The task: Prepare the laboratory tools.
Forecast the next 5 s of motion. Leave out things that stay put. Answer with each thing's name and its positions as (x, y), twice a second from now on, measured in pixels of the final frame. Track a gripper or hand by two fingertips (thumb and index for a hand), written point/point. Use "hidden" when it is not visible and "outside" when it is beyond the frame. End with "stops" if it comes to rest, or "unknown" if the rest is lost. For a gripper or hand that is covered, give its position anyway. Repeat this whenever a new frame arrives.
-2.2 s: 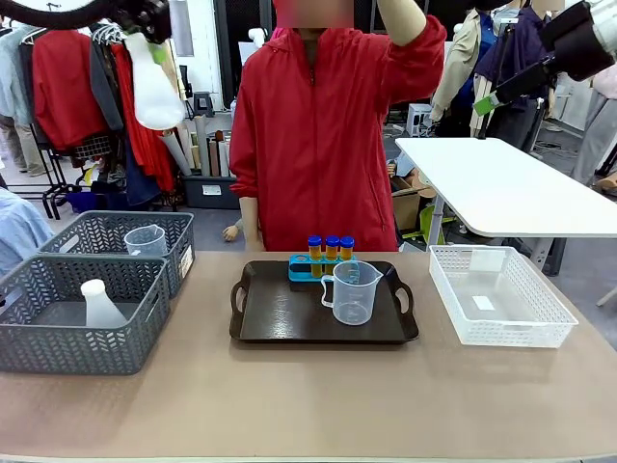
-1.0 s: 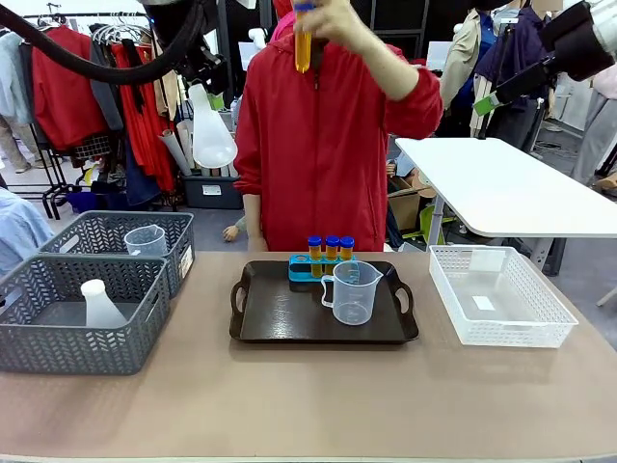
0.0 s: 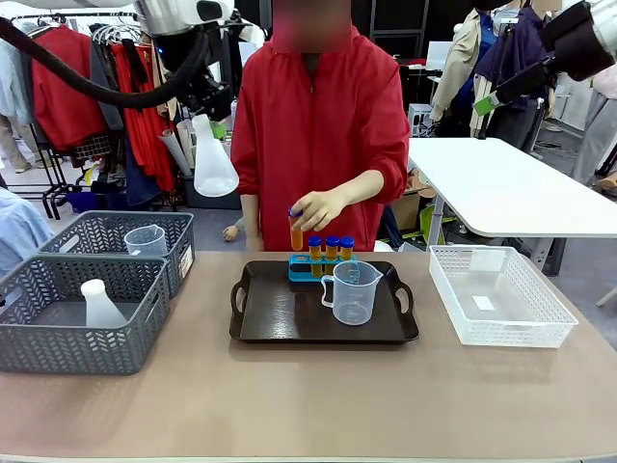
translucent white conical flask: (214, 158) (208, 158) (209, 159) (225, 184) (254, 216) (278, 244) (279, 254) (281, 263) (281, 274) (281, 284) (281, 285)
blue-capped test tube with orange liquid: (296, 230) (301, 257) stops
hand on the left: (261, 258)/(255, 270) (257, 259)/(252, 271) (245, 258)/(240, 270) (242, 259)/(237, 271) (246, 255)/(241, 266) (256, 244)/(247, 252) outside outside outside outside outside
hand on the right: (300, 215)/(290, 211) (306, 239)/(296, 238) (344, 206)/(371, 222) (359, 239)/(369, 244) (361, 249)/(365, 256) (361, 245)/(365, 252) outside outside outside outside outside
robot's left gripper: (220, 136)/(208, 130) (215, 136)/(202, 130) (216, 136)/(203, 130) (235, 165)/(225, 158) (266, 200)/(258, 192) (293, 230)/(285, 222) (296, 237)/(288, 229) (297, 246)/(290, 237) (293, 259)/(286, 250) (293, 269)/(286, 260) (294, 270)/(287, 262)

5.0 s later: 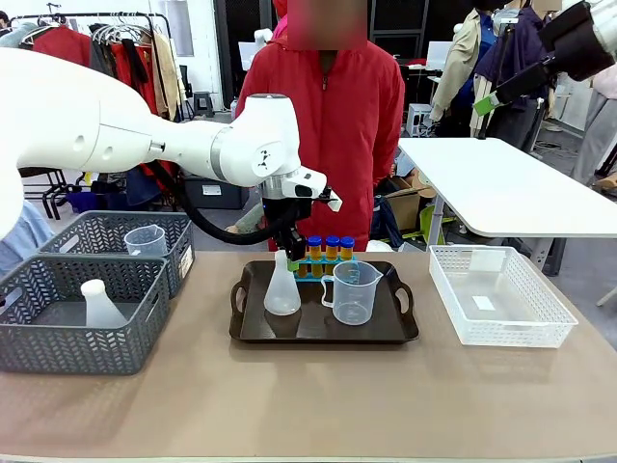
robot's left gripper: (294, 270)/(287, 262) (297, 271)/(287, 259) (299, 268)/(283, 248) (300, 264)/(283, 245) (300, 266)/(284, 247) (301, 255)/(285, 236) (287, 216)/(269, 198) (256, 178)/(242, 163) (223, 139)/(210, 125) (201, 122)/(185, 109) (201, 123)/(185, 110)

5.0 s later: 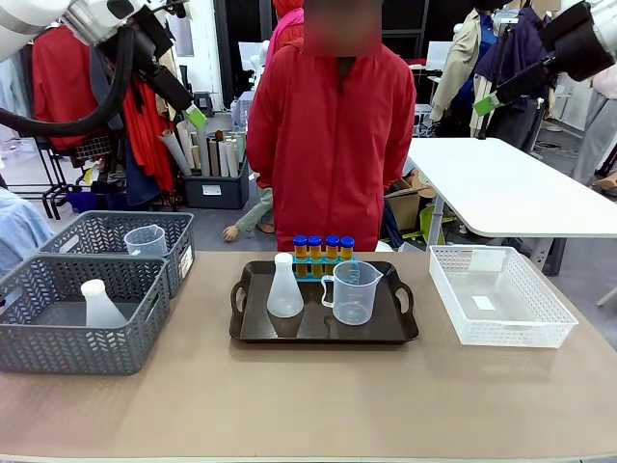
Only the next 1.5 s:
robot's left gripper: (201, 123)/(185, 110) (194, 115)/(179, 103) (181, 96)/(169, 87) (182, 95)/(170, 87)

